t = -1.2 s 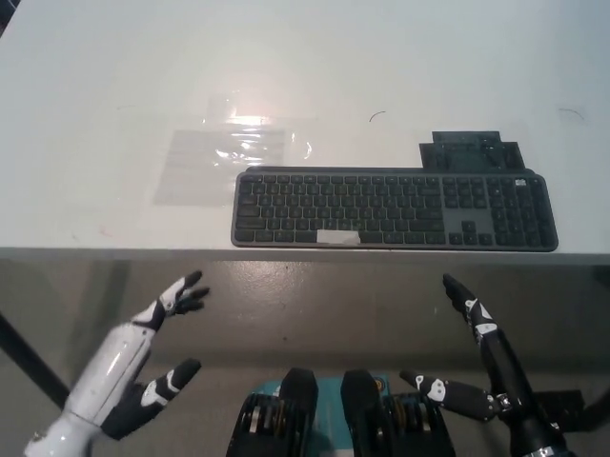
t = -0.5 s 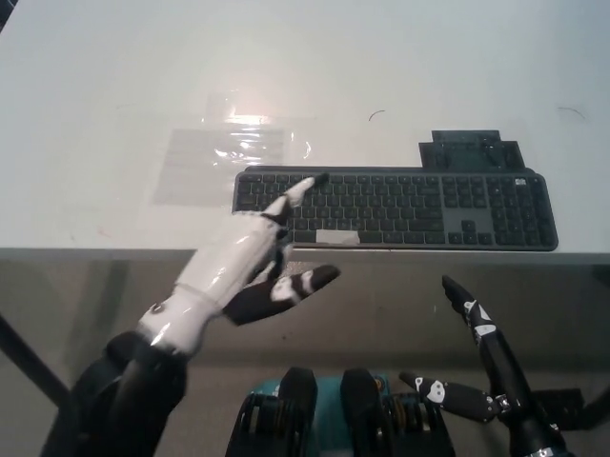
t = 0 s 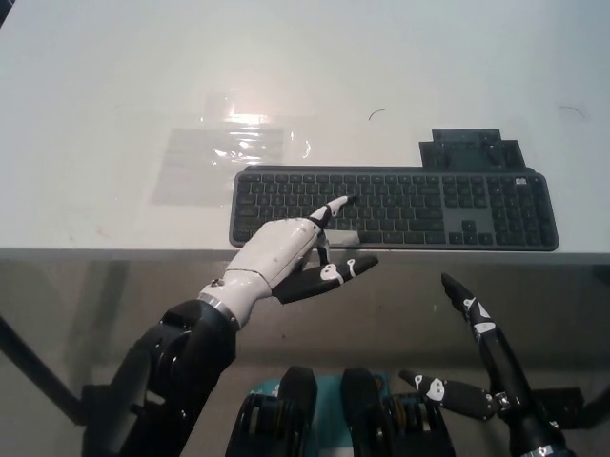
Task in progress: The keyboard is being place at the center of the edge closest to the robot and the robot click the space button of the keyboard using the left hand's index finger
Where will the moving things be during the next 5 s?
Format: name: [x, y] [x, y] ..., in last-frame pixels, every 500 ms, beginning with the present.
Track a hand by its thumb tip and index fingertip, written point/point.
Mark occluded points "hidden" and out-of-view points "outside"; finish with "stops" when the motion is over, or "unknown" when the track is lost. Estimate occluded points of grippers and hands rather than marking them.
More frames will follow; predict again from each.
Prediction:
left robot hand: [376, 259]/[355, 198] [374, 265]/[354, 211] [368, 268]/[346, 218] [359, 266]/[335, 226] [363, 276]/[339, 231] [368, 292]/[343, 239] [376, 312]/[355, 254] [348, 371]/[343, 281] [265, 434]/[278, 321] [220, 431]/[234, 352] [201, 405]/[214, 344]
right robot hand: [400, 373]/[443, 275] [399, 367]/[442, 269] [399, 366]/[442, 266] [399, 363]/[442, 264] [400, 357]/[443, 257] [402, 351]/[445, 252] [402, 352]/[445, 253] [402, 356]/[445, 257] [401, 364]/[444, 266] [401, 374]/[444, 276] [402, 380]/[445, 283]

